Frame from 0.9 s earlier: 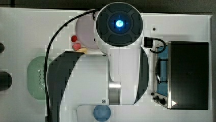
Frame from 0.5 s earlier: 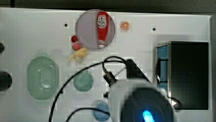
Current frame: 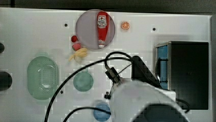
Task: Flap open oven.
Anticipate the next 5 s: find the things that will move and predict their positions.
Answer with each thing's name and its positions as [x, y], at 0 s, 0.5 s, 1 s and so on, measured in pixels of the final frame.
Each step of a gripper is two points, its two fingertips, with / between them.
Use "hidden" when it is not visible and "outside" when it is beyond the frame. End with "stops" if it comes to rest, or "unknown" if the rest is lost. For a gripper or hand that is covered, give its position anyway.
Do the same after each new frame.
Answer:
blue oven door with black handle: [162, 70] [162, 70] [162, 70] [162, 70] [162, 70] [162, 70] [162, 70] [161, 70] [156, 70] [148, 70] [145, 70]
gripper: [125, 91]/[116, 78] [125, 88]/[121, 82] [145, 81]/[140, 75] [158, 78]/[152, 75] [171, 76]/[165, 75] [168, 75]/[162, 74] [167, 72]/[162, 71] [162, 71]/[156, 71] [154, 70]/[148, 70] [141, 70]/[136, 70] [133, 73]/[129, 73]

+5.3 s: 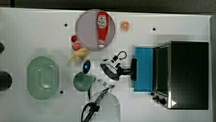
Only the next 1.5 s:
gripper: [131, 73]/[127, 73] [130, 74]/[126, 73] [130, 61]/[125, 58] [135, 71]/[131, 65]

